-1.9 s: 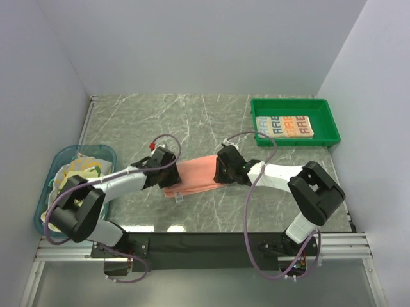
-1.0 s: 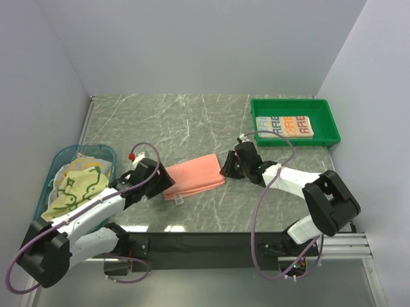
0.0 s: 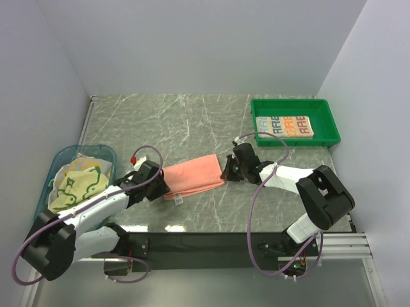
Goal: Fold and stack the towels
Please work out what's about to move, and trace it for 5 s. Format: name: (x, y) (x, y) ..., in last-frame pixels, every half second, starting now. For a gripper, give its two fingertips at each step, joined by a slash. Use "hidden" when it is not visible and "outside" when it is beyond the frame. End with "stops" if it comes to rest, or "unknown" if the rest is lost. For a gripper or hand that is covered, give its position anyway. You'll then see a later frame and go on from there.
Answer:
robot's left gripper: (161, 193)/(169, 189) (164, 189)/(166, 188) (164, 184)/(164, 184) (164, 183)/(164, 183) (163, 195)/(164, 195) (155, 196)/(169, 188) (173, 191)/(176, 189) (165, 198)/(173, 192) (161, 176)/(170, 169) (158, 168)/(169, 160) (186, 163)/(206, 163)
robot's right gripper: (221, 177)/(221, 177) (222, 177)/(222, 177) (222, 175)/(222, 175) (223, 169)/(223, 169) (223, 181)/(223, 181) (221, 171)/(227, 172) (214, 179)/(215, 179) (219, 179)/(221, 180) (199, 147)/(204, 149) (206, 156)/(210, 159) (230, 141)/(244, 146)

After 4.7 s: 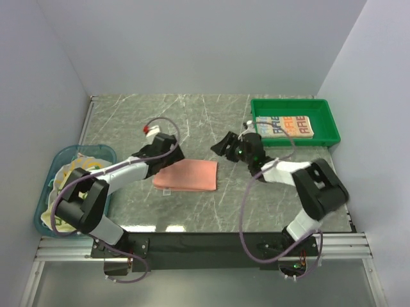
robot's left gripper: (162, 162)/(181, 154) (203, 174)/(221, 178) (208, 184)/(222, 190) (214, 187)/(214, 187) (212, 184)/(212, 184) (214, 181)/(214, 181) (210, 181)/(223, 186) (208, 185)/(219, 190) (208, 186)/(218, 189) (212, 187)/(212, 187) (210, 185)/(210, 185)
robot's right gripper: (212, 147)/(221, 151) (243, 153)/(259, 159) (251, 165)/(267, 172) (247, 166)/(262, 172) (228, 172)/(239, 180) (211, 166)/(218, 177) (231, 160)/(242, 170) (240, 164)/(252, 173) (240, 166)/(252, 175) (234, 166)/(245, 174) (218, 166)/(226, 176)

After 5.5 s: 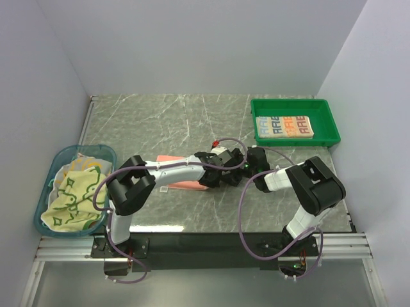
salmon pink towel: (184, 173) (185, 173) (186, 173) (188, 172) (195, 168) (216, 146) (247, 127) (258, 123) (260, 123) (269, 123) (278, 124)
robot's left gripper: (209, 184)/(209, 184) (210, 182)/(210, 182) (211, 182)/(211, 182) (211, 181)/(215, 182) (199, 173)/(219, 174) (141, 154)/(162, 147) (134, 160)/(155, 154) (133, 162)/(154, 156) stops
robot's right gripper: (212, 166)/(219, 177) (207, 165)/(213, 177) (202, 166)/(207, 177) (205, 174)/(205, 175) (212, 170)/(212, 170) (228, 138)/(228, 138) (264, 120)/(265, 120) (271, 115)/(271, 115) (277, 118)/(277, 118) (288, 121)/(288, 121) (292, 122)/(293, 122)

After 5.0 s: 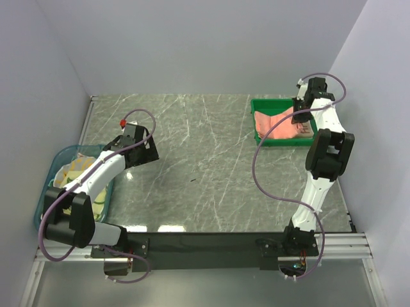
salmon pink towel: (279, 124) (280, 124) (279, 120) (279, 118) (282, 120) (286, 124) (288, 125) (287, 126) (285, 126) stops
robot's left gripper: (134, 164)/(155, 158) (134, 164)/(155, 158) (135, 165)/(155, 159) (135, 165)/(156, 159) (136, 166)/(156, 160) (136, 166)/(156, 160) (135, 162)/(156, 156) (135, 161)/(156, 154) (134, 160)/(155, 154) (133, 159)/(153, 152) (93, 171)/(110, 154)
robot's right gripper: (293, 122)/(293, 122) (295, 121)/(296, 121) (292, 114)/(292, 114) (293, 110)/(293, 110) (297, 113)/(298, 113) (308, 115)/(320, 116) (285, 110)/(288, 112) (260, 129)/(263, 130) (255, 128)/(258, 130) (265, 112)/(273, 114) (260, 128)/(273, 131)

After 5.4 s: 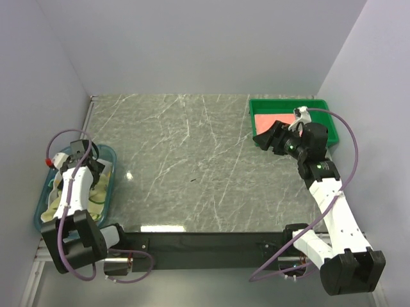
green and yellow patterned towel: (77, 199) (91, 179) (105, 158) (134, 144) (212, 155) (216, 172) stops
robot's left gripper: (84, 196)/(95, 175) (94, 194)/(98, 184) (97, 174)/(97, 174) (148, 96)/(148, 96) (176, 179)/(190, 174) (178, 181)/(196, 177) (219, 174)/(232, 176) (223, 171)/(233, 172) (225, 168)/(229, 168) (217, 163)/(218, 163) (194, 160)/(194, 160)
robot's right gripper: (254, 137)/(267, 140) (253, 140)/(266, 143) (253, 141)/(265, 144) (252, 141)/(264, 144) (245, 147)/(258, 147) (242, 165)/(252, 167) (244, 178)/(250, 180) (241, 176)/(245, 178) stops

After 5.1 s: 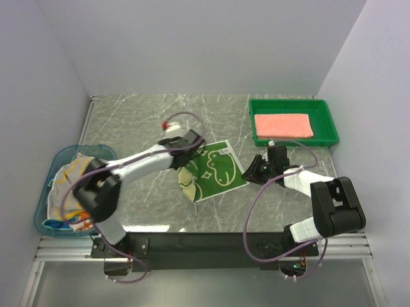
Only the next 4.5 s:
green and yellow patterned towel: (213, 171) (196, 171) (187, 177) (187, 175) (185, 169) (185, 171) (184, 173) (186, 173) (194, 176) (200, 177)
robot's left gripper: (181, 159)/(181, 159) (133, 187)/(134, 185) (135, 195)/(150, 182) (148, 180)/(163, 170) (159, 194)/(171, 182) (179, 186)/(194, 175) (120, 161)/(138, 147) (119, 165)/(138, 153) (122, 164)/(141, 153) (151, 150)/(167, 142)
robot's right gripper: (242, 176)/(246, 178) (248, 172)/(252, 174) (241, 165)/(246, 166) (228, 173)/(233, 174) (215, 135)/(220, 137) (214, 134)/(220, 135) (179, 204)/(183, 199) (183, 223)/(186, 217) (206, 224)/(210, 219) (217, 172)/(222, 170)

